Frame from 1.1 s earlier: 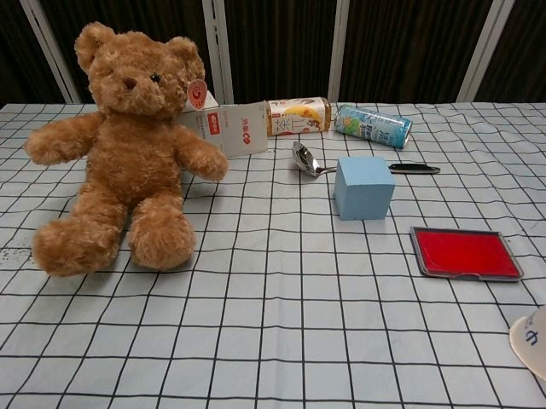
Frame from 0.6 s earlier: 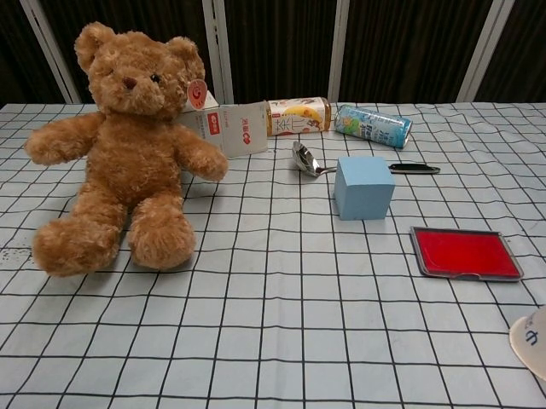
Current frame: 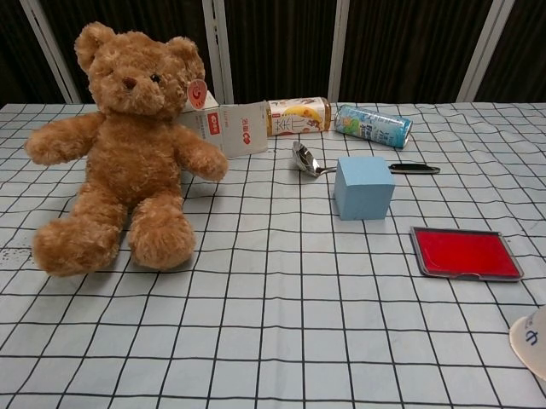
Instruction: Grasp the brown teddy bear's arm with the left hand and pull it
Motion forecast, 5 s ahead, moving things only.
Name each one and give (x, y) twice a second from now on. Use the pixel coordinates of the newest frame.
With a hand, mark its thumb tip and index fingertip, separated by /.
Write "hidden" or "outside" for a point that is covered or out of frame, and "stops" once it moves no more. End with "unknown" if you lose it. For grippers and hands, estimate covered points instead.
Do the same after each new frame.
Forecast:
brown teddy bear: (126, 153) (126, 153) (126, 153) (126, 153) (126, 153) (126, 153) (126, 154) (122, 155) (118, 157) (120, 155) (115, 158)
black robot hand with orange thumb: outside outside outside (13, 121)/(23, 141) (36, 130)/(37, 149) (56, 133)/(49, 149) (67, 139)/(52, 151) (59, 143)/(46, 155) (53, 146)/(41, 157) (57, 141)/(45, 152) (52, 151)/(41, 161)

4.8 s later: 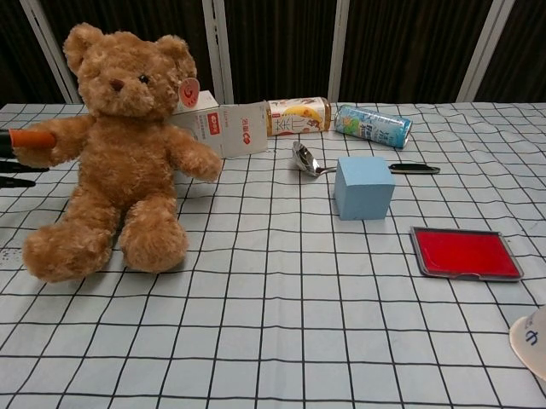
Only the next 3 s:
brown teddy bear: (119, 156) (111, 160) (118, 156) (115, 158) (114, 158) (108, 160) (107, 160)
black robot hand with orange thumb: (54, 140)/(43, 151) (51, 159)/(40, 168) (55, 143)/(42, 153) (55, 150)/(42, 161) (52, 149)/(38, 158) (51, 165)/(35, 169) (46, 162)/(22, 153)

